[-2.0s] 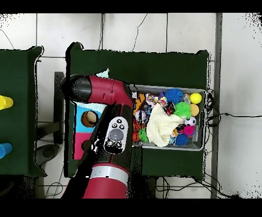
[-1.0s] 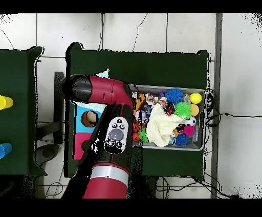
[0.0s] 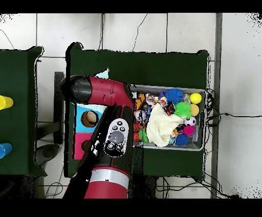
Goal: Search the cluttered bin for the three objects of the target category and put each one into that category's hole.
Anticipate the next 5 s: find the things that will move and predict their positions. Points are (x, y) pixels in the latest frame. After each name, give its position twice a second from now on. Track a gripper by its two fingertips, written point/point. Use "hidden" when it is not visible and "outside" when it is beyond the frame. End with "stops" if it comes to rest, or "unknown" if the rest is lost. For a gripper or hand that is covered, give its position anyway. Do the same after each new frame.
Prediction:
light blue cloth: (95, 93) (95, 93) (95, 93) (95, 93) (94, 92) (94, 90) (95, 90) (98, 93) hidden hidden (132, 127)
gripper: (96, 83)/(104, 85) (95, 82)/(104, 84) (96, 83)/(104, 85) (96, 82)/(104, 84) (96, 79)/(104, 81) (100, 78)/(100, 78) (100, 78)/(100, 78) (105, 90)/(105, 90) (117, 105)/(117, 105) (128, 127)/(128, 127) (141, 130)/(141, 130)

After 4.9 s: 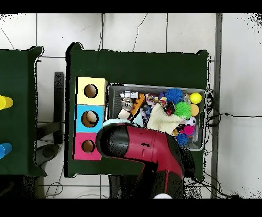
light blue cloth: (128, 127) (142, 125) (150, 124) (149, 124) (147, 123) (146, 122) stops
gripper: (137, 130)/(137, 130) (154, 127)/(154, 127) (156, 126)/(156, 126) (152, 124)/(152, 124) (148, 122)/(150, 123) (139, 124)/(148, 126) (131, 123)/(140, 124) (120, 111)/(128, 112) (116, 109)/(124, 109) (107, 116)/(115, 115) (109, 115)/(117, 114)

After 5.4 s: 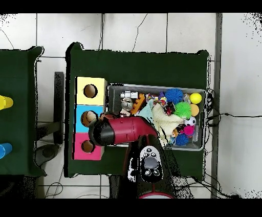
light blue cloth: (145, 122) (145, 122) (146, 121) (148, 121) (151, 121) (151, 123) (148, 125) stops
pale wooden cube: (124, 115) (124, 115) (126, 115) (129, 116) (129, 117) hidden (128, 117) stops
gripper: (111, 113)/(119, 113) (117, 116)/(125, 116) (127, 118)/(134, 119) (133, 120)/(140, 121) (136, 120)/(144, 120) (138, 115)/(145, 116) (141, 109)/(149, 110) (148, 103)/(155, 104) (150, 103)/(157, 105) (149, 104)/(156, 106) (150, 102)/(157, 103)

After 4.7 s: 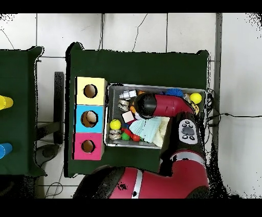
gripper: (150, 102)/(157, 104) (150, 100)/(158, 102) (151, 93)/(158, 95) (147, 89)/(156, 91) (142, 89)/(150, 91) (144, 91)/(152, 92) (149, 92)/(157, 94) (151, 95)/(159, 97) (155, 98)/(163, 99) (160, 97)/(167, 99) (159, 97)/(167, 99)

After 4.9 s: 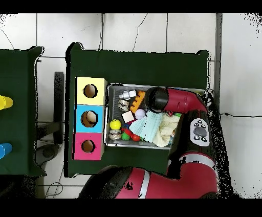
gripper: (159, 97)/(167, 99) (159, 97)/(167, 99) (159, 97)/(166, 99) (162, 98)/(162, 98) (158, 98)/(158, 98) (156, 101)/(156, 101) (150, 107)/(150, 107) (141, 106)/(141, 106) (134, 108)/(134, 108) (133, 111)/(133, 111) (133, 113)/(133, 113)

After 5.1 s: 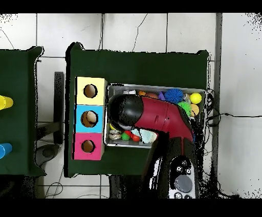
light blue cloth: (145, 125) (145, 125) (140, 124) stops
multicolored polka-dot cloth: hidden hidden (134, 101) (135, 95) stops
gripper: (133, 113)/(133, 113) (131, 114)/(133, 115) (127, 112)/(136, 115) (125, 111)/(134, 114) (123, 111)/(131, 114) (122, 109)/(130, 111) (125, 98)/(132, 100) (128, 86)/(136, 88) (128, 84)/(135, 86) (126, 84)/(134, 86) (131, 85)/(131, 85)

